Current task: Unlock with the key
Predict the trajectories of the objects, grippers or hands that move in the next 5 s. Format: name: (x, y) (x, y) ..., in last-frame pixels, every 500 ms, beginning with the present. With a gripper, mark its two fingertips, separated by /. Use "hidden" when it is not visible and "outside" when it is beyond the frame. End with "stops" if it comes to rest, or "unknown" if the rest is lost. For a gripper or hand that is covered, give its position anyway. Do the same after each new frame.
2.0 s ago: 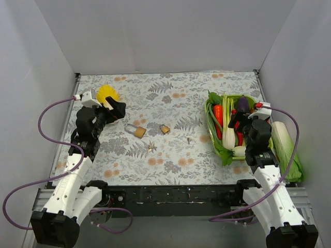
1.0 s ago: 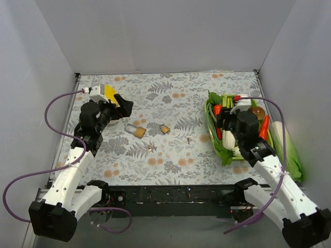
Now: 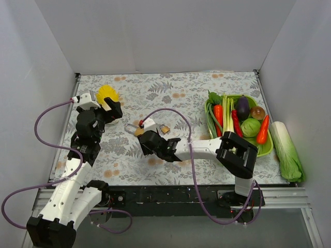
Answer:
robot's left gripper: (100, 107)/(119, 102) (100, 108)/(119, 102) (101, 108)/(119, 103) (101, 108)/(119, 103) (110, 106)/(128, 105) (145, 117)/(153, 129) (155, 126)/(159, 140) (159, 134)/(160, 140) (159, 134)/(160, 137) (158, 131)/(159, 133) (158, 130)/(160, 133)
robot's right gripper: (143, 146)/(151, 142) (144, 145)/(151, 142) (147, 146)/(151, 144) (149, 145)/(149, 145) (154, 130)/(154, 130) (158, 125)/(158, 125) (154, 127)/(154, 127) (155, 125)/(155, 125) stops

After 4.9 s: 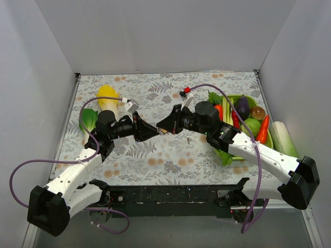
bunch of small keys: (159, 131) (158, 131) (158, 131) (159, 132) (161, 134) (160, 140) (158, 146) (158, 150) stops
robot's left gripper: (158, 130)/(159, 132) (159, 132)/(160, 135) (159, 132)/(160, 135) (160, 133)/(160, 134) (160, 134)/(160, 134) (158, 140)/(158, 141) (157, 148)/(157, 148) (158, 152)/(158, 153) stops
robot's right gripper: (157, 124)/(157, 124) (157, 125)/(157, 125) (157, 124)/(157, 124) (157, 125)/(157, 125) (159, 125)/(159, 125) (162, 133)/(165, 130) (161, 145)/(163, 138) (159, 151)/(160, 147) (158, 152)/(158, 150) stops

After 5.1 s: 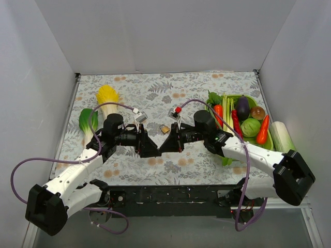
bunch of small keys: (159, 151) (160, 141) (159, 131) (159, 128) (159, 128) (160, 128) (160, 128) (160, 128) (161, 129) (163, 134) (166, 143)
robot's left gripper: (158, 147)/(162, 154) (153, 135)/(158, 141) (153, 132)/(155, 133) (157, 131)/(158, 133) (159, 131)/(161, 133) (158, 128)/(159, 129) (159, 128)/(159, 128) (158, 127)/(159, 127) (158, 128)/(158, 128) (160, 134)/(160, 134) (163, 142)/(163, 142)
robot's right gripper: (159, 150)/(159, 150) (161, 138)/(161, 138) (162, 128)/(162, 128) (162, 125)/(162, 125) (162, 125)/(162, 125) (162, 125)/(162, 125) (162, 125)/(162, 125) (162, 125)/(162, 125) (162, 126)/(162, 126) (164, 132)/(168, 127) (165, 139)/(168, 135)

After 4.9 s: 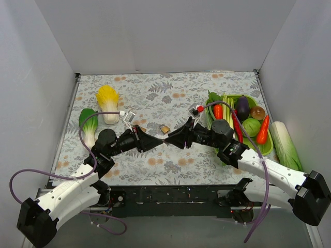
bunch of small keys: (165, 142) (167, 148) (167, 151) (167, 150) (167, 150) (167, 150) (167, 151) (167, 152) (167, 153) (166, 155) (165, 157)
robot's left gripper: (162, 141)/(163, 141) (163, 145)/(163, 146) (163, 148)/(163, 148) (163, 147)/(163, 148) (163, 148)/(163, 148) (163, 148)/(163, 148) (163, 148)/(163, 149) (162, 150)/(162, 150) (162, 153)/(162, 154) stops
robot's right gripper: (165, 139)/(168, 135) (164, 143)/(165, 140) (164, 146)/(164, 146) (164, 145)/(164, 145) (166, 145)/(166, 145) (167, 144)/(167, 144) (169, 142)/(169, 142) (169, 143)/(174, 136) (164, 154)/(166, 146) (163, 156)/(164, 152) (163, 154)/(163, 154)

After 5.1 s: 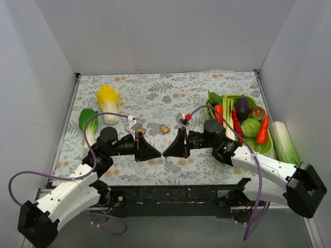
bunch of small keys: (165, 157) (166, 151) (171, 146) (176, 143) (177, 144) (177, 145) (178, 145) (178, 145) (179, 147) (179, 148) (180, 150)
robot's left gripper: (161, 153)/(161, 154) (151, 138)/(161, 143) (133, 131)/(147, 125) (122, 127)/(135, 116) (126, 131)/(140, 121) (126, 133)/(140, 124) (125, 128)/(140, 120) (130, 133)/(144, 125) (131, 135)/(144, 128) (133, 136)/(142, 129) (136, 135)/(144, 130)
robot's right gripper: (163, 154)/(163, 154) (165, 151)/(165, 151) (173, 142)/(173, 142) (178, 140)/(178, 140) (177, 142)/(177, 142) (177, 143)/(177, 143) (177, 144)/(177, 144) (178, 144)/(178, 144) (179, 145)/(179, 145) stops

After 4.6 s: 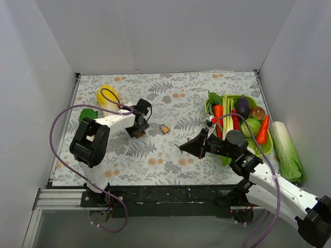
bunch of small keys: (179, 148) (180, 150) (177, 152) (165, 153) (157, 151) (153, 152) (149, 153) (153, 147) (155, 142) (154, 141) (152, 141)
large brass padlock: (138, 130) (142, 129) (145, 129) (143, 132) (142, 134) (143, 134) (143, 133) (144, 132) stops
robot's left gripper: (134, 135)/(142, 130) (137, 137)/(145, 131) (146, 128)/(153, 121) (141, 131)/(148, 124) (142, 138)/(148, 131) (144, 136)/(150, 129) (144, 136)/(150, 128) (145, 135)/(150, 127) (145, 134)/(150, 127) stops
robot's right gripper: (180, 147)/(180, 147) (181, 148)/(181, 148) (176, 153)/(176, 153) (156, 159)/(156, 159) (158, 149)/(158, 149) (156, 148)/(156, 148) (149, 152)/(149, 152) (154, 142)/(154, 142) (154, 141)/(154, 141) (153, 139)/(153, 139) (153, 137)/(153, 137)

